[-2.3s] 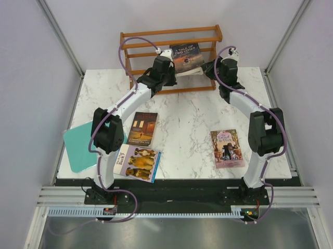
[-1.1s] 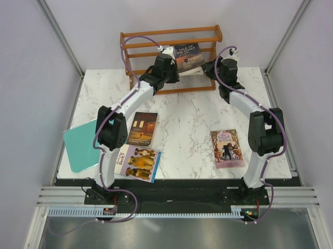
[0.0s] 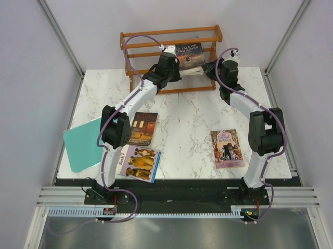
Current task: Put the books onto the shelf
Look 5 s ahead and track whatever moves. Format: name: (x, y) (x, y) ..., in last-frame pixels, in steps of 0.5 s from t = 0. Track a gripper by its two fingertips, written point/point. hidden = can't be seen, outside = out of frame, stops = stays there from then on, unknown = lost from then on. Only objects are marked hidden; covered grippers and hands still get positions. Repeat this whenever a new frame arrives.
orange-brown Edward Tulane book: (143, 129) (143, 129) (143, 129) (143, 129) (143, 129) (143, 129) (144, 129) (146, 127) (148, 125) (153, 119) (158, 109)
robot's left gripper: (179, 75)/(179, 75) (169, 85)/(169, 85) (150, 87)/(151, 87) (149, 97)/(149, 97) (140, 103)/(152, 102) (122, 113)/(137, 109) (133, 130)/(145, 122) (135, 129)/(146, 122) (139, 130)/(150, 124) (149, 118)/(150, 118) (154, 103)/(155, 102)
robot's right gripper: (204, 65)/(205, 66) (204, 65)/(205, 66) (205, 64)/(206, 65) (204, 63)/(204, 64) (202, 64)/(208, 70) (179, 88)/(188, 92) (155, 131)/(164, 134) (152, 130)/(152, 130) (156, 129)/(156, 129) (157, 126)/(161, 128) (165, 117)/(172, 122)

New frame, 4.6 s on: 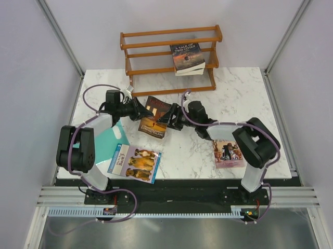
orange-brown Edward Tulane book: (155, 117) (159, 105) (162, 96) (163, 90) (160, 86) (164, 77) (171, 69) (181, 61) (187, 54) stops
robot's left gripper: (152, 115)/(153, 114) (156, 99)/(156, 98) (160, 96)/(160, 95) (157, 98)/(160, 93) (143, 102)/(149, 99) (139, 109)/(146, 106) (136, 111)/(144, 108) stops
robot's right gripper: (158, 121)/(165, 125) (166, 116)/(173, 122) (168, 114)/(169, 116) (168, 111)/(169, 111) (168, 98)/(169, 98) (170, 90)/(171, 90) (178, 80)/(178, 81) (189, 70)/(189, 71) (195, 64)/(196, 65) (196, 60)/(197, 66) (200, 67)/(202, 75)

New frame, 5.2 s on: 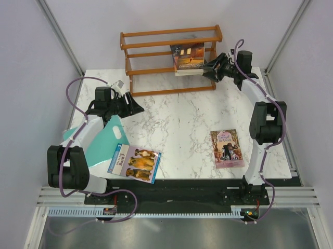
robot's right gripper: (201, 68)/(203, 75) (202, 68)/(202, 69) (204, 63)/(204, 64) (207, 66)/(208, 67) (204, 67)/(205, 68) (201, 67)/(202, 68) (198, 64)/(204, 68) (203, 70)/(207, 73) (191, 74)/(191, 74) (195, 67)/(195, 67) (197, 66)/(197, 66)

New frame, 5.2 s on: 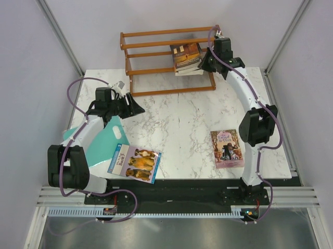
robot's left gripper: (137, 113)/(144, 110) (163, 83)/(163, 83) (172, 77)/(172, 77) (176, 74)/(176, 74) (176, 72)/(176, 72) (169, 76)/(169, 76) (167, 73)/(167, 73) (170, 68)/(170, 68) (175, 64)/(175, 64) (163, 57)/(163, 57) (160, 106)/(168, 106)
robot's right gripper: (200, 66)/(200, 66) (218, 61)/(218, 61) (213, 65)/(213, 65) (208, 62)/(208, 62) (205, 62)/(205, 62) (204, 63)/(204, 63) (204, 63)/(204, 63) (204, 63)/(204, 63) (204, 64)/(204, 64) (210, 70)/(212, 71) (213, 85)/(225, 91)

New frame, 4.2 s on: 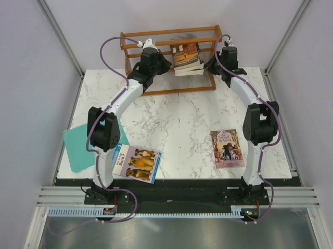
pink illustrated book: (227, 149) (227, 149) (227, 149) (227, 149) (226, 148) (214, 145) (200, 143) (198, 142) (195, 142) (192, 138) (191, 127)
robot's left gripper: (171, 63)/(171, 63) (158, 71)/(158, 71) (176, 127)/(185, 128) (199, 141)/(209, 140) (204, 142)/(214, 139) (204, 142)/(213, 138) (195, 133)/(204, 128) (191, 133)/(200, 128) (190, 134)/(200, 129) (181, 131)/(191, 129) (172, 133)/(181, 130)
robot's right gripper: (205, 66)/(205, 66) (211, 65)/(217, 68) (223, 113)/(237, 123) (226, 139)/(240, 150) (228, 143)/(243, 152) (215, 136)/(225, 142) (208, 140)/(212, 143) (206, 140)/(210, 144) (203, 139)/(206, 142) (201, 137)/(201, 137) (198, 124)/(198, 124)

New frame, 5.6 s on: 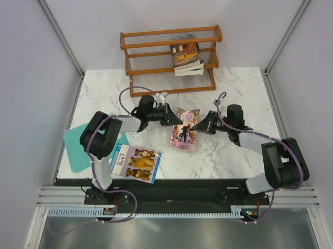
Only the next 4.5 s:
pink illustrated book: (185, 129) (182, 114) (184, 107) (183, 106) (186, 105) (184, 106) (195, 108) (193, 105) (180, 94) (174, 96)
robot's left gripper: (183, 123)/(183, 123) (179, 107)/(179, 107) (180, 100)/(180, 100) (180, 99)/(180, 99) (184, 100)/(184, 100) (180, 100)/(180, 100) (192, 101)/(192, 101) (183, 102)/(186, 99) (144, 100)/(154, 96) (140, 117)/(151, 113)
robot's right gripper: (192, 129)/(192, 129) (195, 130)/(202, 136) (196, 126)/(201, 132) (199, 125)/(206, 132) (198, 123)/(204, 130) (197, 125)/(203, 132) (195, 125)/(198, 128) (195, 122)/(196, 122) (185, 108)/(185, 108) (181, 112)/(181, 112)

